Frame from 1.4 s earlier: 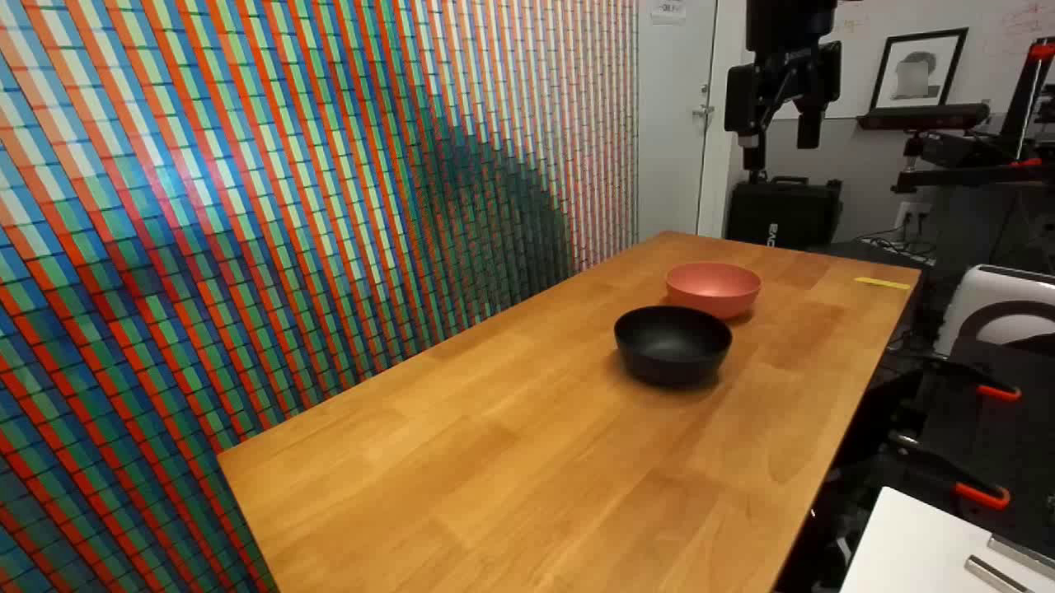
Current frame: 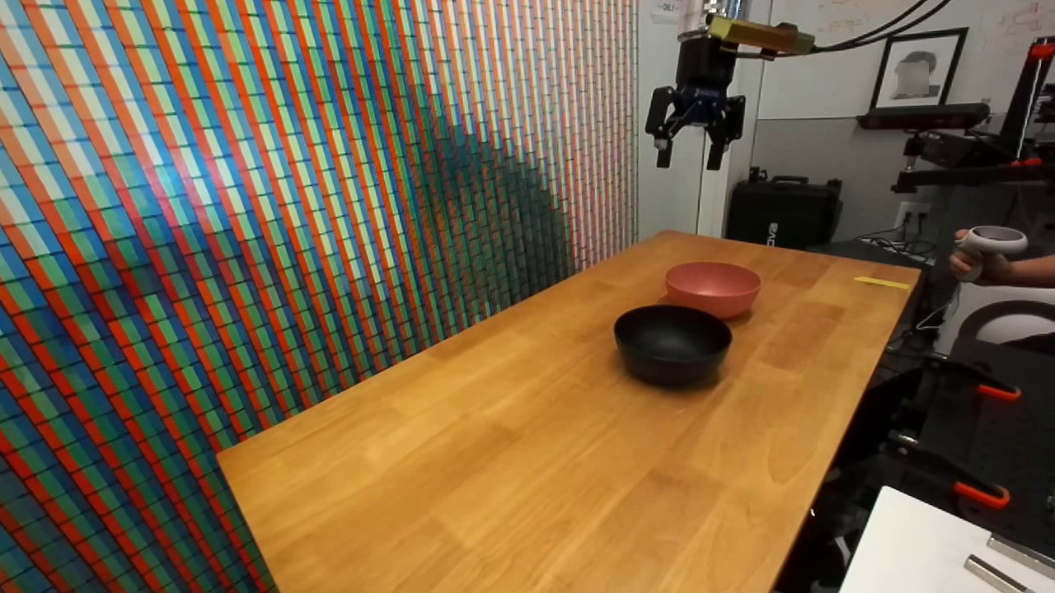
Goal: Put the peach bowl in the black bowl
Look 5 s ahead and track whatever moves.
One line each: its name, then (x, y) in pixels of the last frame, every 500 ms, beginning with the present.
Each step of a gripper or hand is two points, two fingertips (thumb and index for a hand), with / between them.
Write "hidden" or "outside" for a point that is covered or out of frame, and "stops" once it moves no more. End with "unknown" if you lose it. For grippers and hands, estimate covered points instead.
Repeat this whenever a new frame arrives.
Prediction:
peach bowl: (714, 290) (714, 290) (714, 290) (714, 290) (714, 290) (714, 290) (720, 289) (722, 288) (730, 297) (741, 300) (739, 287)
human hand: (959, 234)/(953, 257) (965, 267)/(956, 289) (975, 273)/(965, 295) (977, 234)/(961, 258) (983, 223)/(965, 246) (991, 223)/(972, 245) (994, 219)/(975, 243) (1020, 207)/(1005, 232) outside outside outside
gripper: (713, 171)/(666, 170) (694, 225)/(651, 231) (698, 249)/(658, 260) (708, 263)/(669, 276) (702, 276)/(663, 290) (696, 304)/(667, 316) (688, 307)/(681, 310) (687, 302)/(683, 304) (694, 310)/(690, 312) (707, 320)/(704, 323) (710, 303)/(707, 306)

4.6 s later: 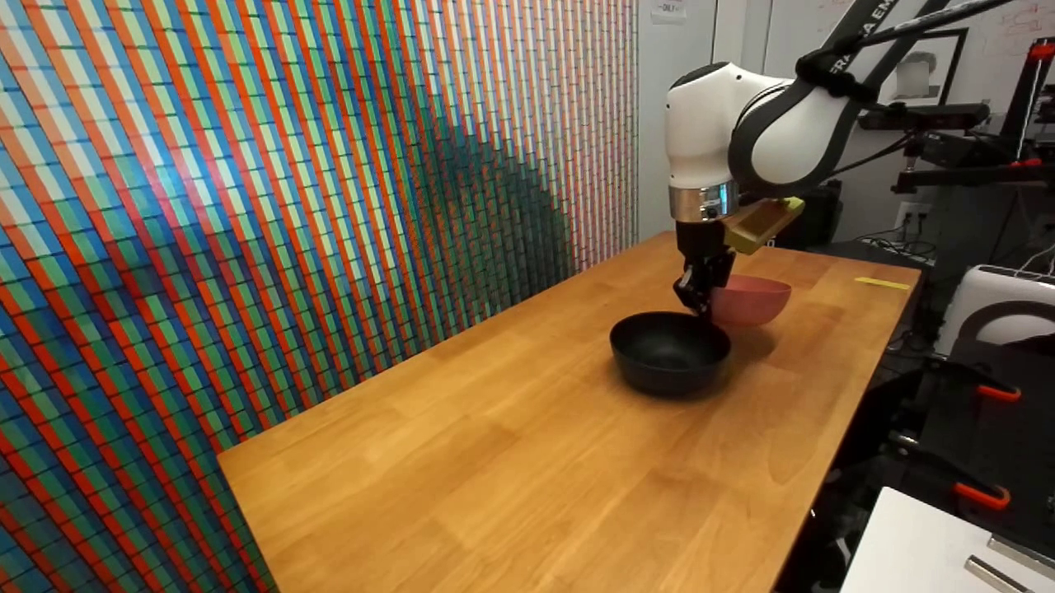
peach bowl: (743, 300) (736, 286) (705, 295) (695, 312) (686, 329) (678, 343) stops
gripper: (708, 317)/(705, 320) (708, 303)/(705, 306) (682, 317)/(680, 321) (668, 318)/(666, 322) (673, 333)/(671, 337) (671, 342)/(665, 359) (705, 348)/(694, 388) (729, 345)/(718, 381) (743, 267)/(727, 287) (756, 167)/(731, 175) (753, 146)/(721, 155)

